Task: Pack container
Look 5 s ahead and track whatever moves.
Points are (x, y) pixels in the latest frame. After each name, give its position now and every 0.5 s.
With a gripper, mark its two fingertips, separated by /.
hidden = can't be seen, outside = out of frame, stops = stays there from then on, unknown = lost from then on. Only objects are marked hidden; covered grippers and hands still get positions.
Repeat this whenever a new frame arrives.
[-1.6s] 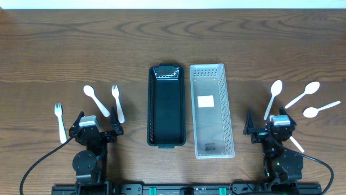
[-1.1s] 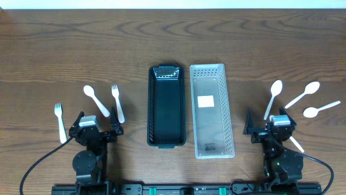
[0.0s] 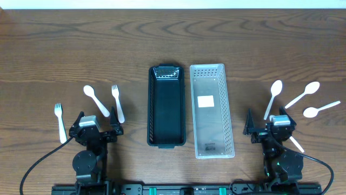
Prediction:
robot's left gripper: (84, 113)/(112, 108) (84, 113)/(112, 108) (84, 113)/(112, 108) (84, 113)/(112, 108) (84, 113)/(112, 108) (84, 113)/(112, 108) (84, 113)/(112, 108) (84, 113)/(112, 108) (84, 113)/(112, 108) (87, 109)/(115, 105) (81, 100)/(110, 93)
robot's right gripper: (249, 109)/(279, 107) (249, 109)/(279, 107) (249, 109)/(279, 107) (249, 109)/(279, 107) (249, 109)/(279, 107) (249, 109)/(279, 107) (249, 109)/(279, 107) (249, 109)/(279, 107) (248, 109)/(278, 107) (251, 106)/(281, 105) (250, 98)/(280, 96)

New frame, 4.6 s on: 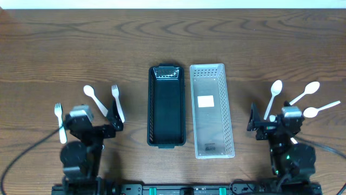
white plastic spoon: (274, 99) (274, 99) (274, 99) (274, 99) (274, 99) (274, 99) (275, 99) (276, 99) (258, 71) (214, 88) (209, 101)
robot's left gripper: (85, 104)/(113, 100) (80, 99)/(110, 91) (83, 100)/(112, 92) (85, 101)/(114, 93) stops
robot's right gripper: (253, 103)/(284, 102) (249, 96)/(280, 95) (269, 101)/(296, 110) (267, 91)/(291, 101) (264, 94)/(286, 103) (270, 94)/(283, 99) (274, 96)/(278, 98) (275, 96)/(275, 96) (254, 66)/(254, 66) (213, 86)/(213, 86) (205, 97)/(214, 95)

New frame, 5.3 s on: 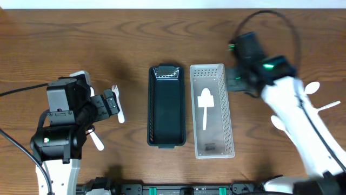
white plastic spoon: (205, 108) (205, 108) (201, 108) (198, 108) stops
white plastic spoon: (288, 134) (288, 134) hidden (288, 134) (288, 134) (288, 134) (288, 134) (286, 134) (285, 132) (283, 130) (282, 128)
white perforated tray: (211, 111) (211, 111) (206, 111) (202, 111) stops
robot's right gripper: (235, 80)/(241, 80) (245, 113)/(251, 114) (226, 119)/(233, 119) (227, 112)/(236, 112) (269, 87)/(294, 92) (274, 119)/(299, 123) (270, 123)/(291, 122) (269, 127)/(288, 127) (275, 123)/(283, 123) (275, 118)/(282, 118) (273, 119)/(283, 119)

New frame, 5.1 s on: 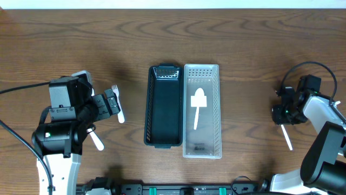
white plastic spoon: (282, 128) (283, 132) (279, 129) (281, 127) (282, 124) (274, 90) (230, 87) (199, 93) (194, 100) (192, 104) (192, 104)
robot's right gripper: (274, 119)/(282, 119) (274, 124)/(286, 124) (277, 126)/(282, 126) (281, 125)/(282, 125) (282, 122)/(283, 122) (274, 85)/(274, 85) (210, 68)/(210, 68) (194, 95)/(201, 95) (226, 48)/(241, 50) (302, 67)/(315, 78) (299, 88)/(310, 99)

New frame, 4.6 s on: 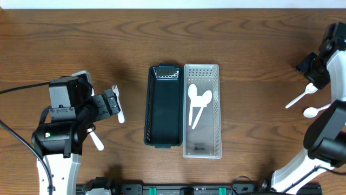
white plastic spoon: (303, 94) (303, 94) (303, 94) (302, 96) (262, 65) (208, 78) (202, 96) stops
robot's right gripper: (302, 72)/(315, 84) (298, 91)/(310, 102) (302, 94)/(305, 97) (302, 97)/(302, 97) (256, 57)/(256, 57) (201, 81)/(201, 81) (196, 91)/(201, 90) (284, 42)/(299, 52) (337, 84)/outside (323, 100)/(333, 114) (317, 103)/(324, 112)

